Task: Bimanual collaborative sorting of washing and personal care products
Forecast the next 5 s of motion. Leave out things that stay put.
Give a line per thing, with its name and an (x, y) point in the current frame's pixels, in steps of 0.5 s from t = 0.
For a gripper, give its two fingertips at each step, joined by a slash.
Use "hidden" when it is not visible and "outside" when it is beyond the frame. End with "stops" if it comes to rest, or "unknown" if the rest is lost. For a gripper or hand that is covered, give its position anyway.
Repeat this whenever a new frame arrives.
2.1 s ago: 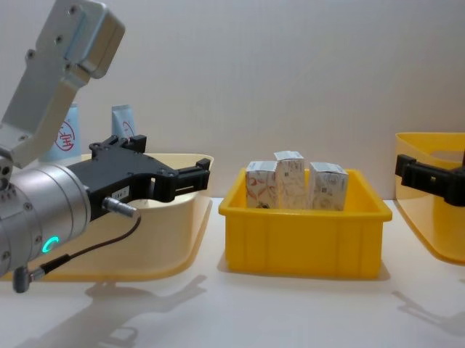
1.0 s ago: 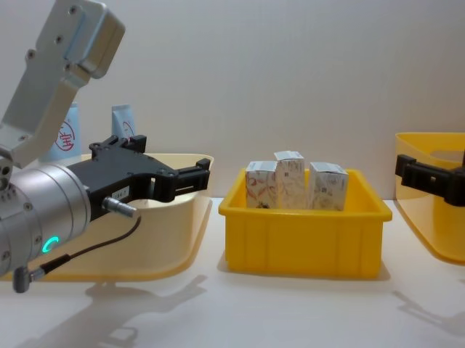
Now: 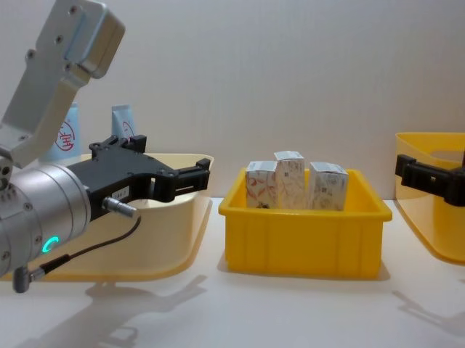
left gripper: (141, 144)/(205, 173) (141, 144)/(205, 173) (141, 144)/(205, 173) (140, 143)/(204, 170) (139, 142)/(204, 166) (137, 140)/(203, 162) (134, 149)/(200, 168) (102, 154)/(170, 170) (86, 162)/(152, 172) (75, 168)/(140, 172) (85, 166)/(148, 168)

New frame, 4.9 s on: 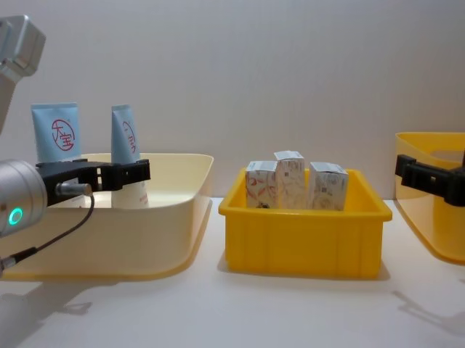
blue and white facial cleanser tube: (129, 178) (129, 178) (129, 178) (137, 176) (142, 176) (144, 149) (136, 107) (168, 96) (209, 94) (240, 95) (255, 101)
left gripper: (82, 167)/(145, 169) (98, 164)/(158, 165) (108, 163)/(166, 162) (125, 162)/(160, 162) (133, 162)/(157, 162) (135, 135)/(158, 135) (129, 94)/(152, 91) (163, 81)/(185, 79) (208, 77)/(227, 74) (242, 76)/(259, 73) (259, 80)/(275, 77)
right gripper: (400, 165)/(464, 158) (400, 165)/(464, 158) (400, 165)/(464, 158) (400, 165)/(464, 158) (400, 165)/(464, 158) (400, 165)/(464, 158) (400, 165)/(464, 158) (400, 165)/(464, 158) (400, 165)/(464, 158) (397, 159)/(462, 152) (390, 143)/(453, 135)

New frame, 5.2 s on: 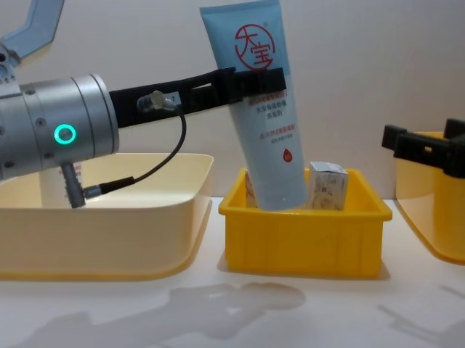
blue and white facial cleanser tube: (262, 103) (263, 103) (264, 104) (264, 104) (264, 104) (263, 105) (262, 106) (260, 107) (261, 107) (307, 91) hidden
left gripper: (266, 81)/(282, 79) (268, 82)/(284, 79) (269, 82)/(285, 80) (270, 82)/(286, 80) (270, 82)/(286, 80) (270, 82)/(286, 80) (269, 82)/(286, 79) (262, 84)/(292, 77) (251, 87)/(302, 74) stops
right gripper: (387, 136)/(450, 129) (366, 116)/(422, 109) (326, 127)/(380, 116) (282, 154)/(337, 136) (248, 165)/(304, 145) (236, 166)/(282, 148) (232, 165)/(266, 150) (231, 165)/(262, 151) (232, 165)/(262, 151) (278, 152)/(308, 140) (339, 123)/(361, 114)

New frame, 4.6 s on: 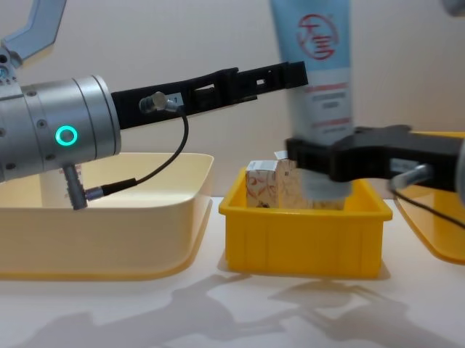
blue and white facial cleanser tube: (318, 87) hidden hidden hidden (464, 59) (464, 87) hidden hidden hidden hidden hidden
left gripper: (250, 88)/(304, 73) (250, 88)/(304, 73) (250, 88)/(304, 73) (250, 88)/(304, 73) (250, 88)/(304, 73) (250, 88)/(304, 73) (250, 88)/(304, 73) (250, 88)/(304, 73) (250, 88)/(304, 73) (248, 91)/(302, 77) (233, 106)/(290, 98)
right gripper: (289, 149)/(320, 137) (351, 116)/(372, 108) (413, 83)/(423, 79) (462, 65)/(464, 63) (461, 101)/(464, 98) (451, 127)/(464, 123) (444, 133)/(464, 131) (437, 140)/(464, 138) (434, 126)/(464, 124) (431, 107)/(464, 105) (426, 97)/(464, 93)

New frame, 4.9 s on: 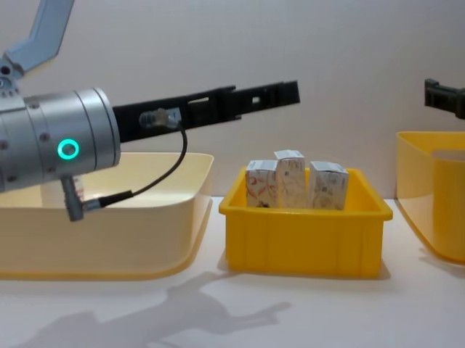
left gripper: (239, 103)/(296, 92) (207, 118)/(266, 121) (175, 134)/(237, 149) (147, 145)/(210, 172) (141, 144)/(205, 173) stops
right gripper: (428, 92)/(464, 88) (418, 118)/(464, 113) (408, 144)/(464, 138) (400, 165)/(464, 158) (391, 168)/(457, 160) (367, 171)/(430, 163) (342, 173)/(404, 164) (322, 173)/(382, 165) (302, 173)/(361, 166) (299, 179)/(359, 173) (303, 181)/(356, 175)

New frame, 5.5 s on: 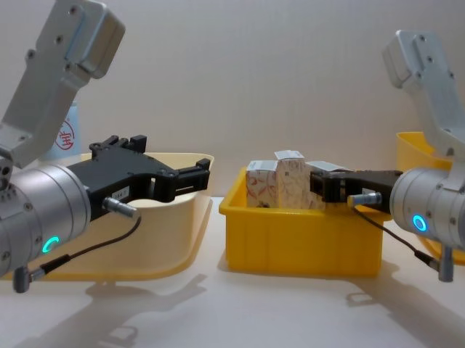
small white patterned carton: (325, 204) (328, 194) (361, 148) (401, 93) (433, 49) hidden hidden hidden hidden hidden hidden
right gripper: (314, 181)/(341, 178) (316, 172)/(344, 169) (351, 124)/(379, 121) (394, 65)/(422, 63) (428, 18)/(457, 16) outside outside outside outside outside outside

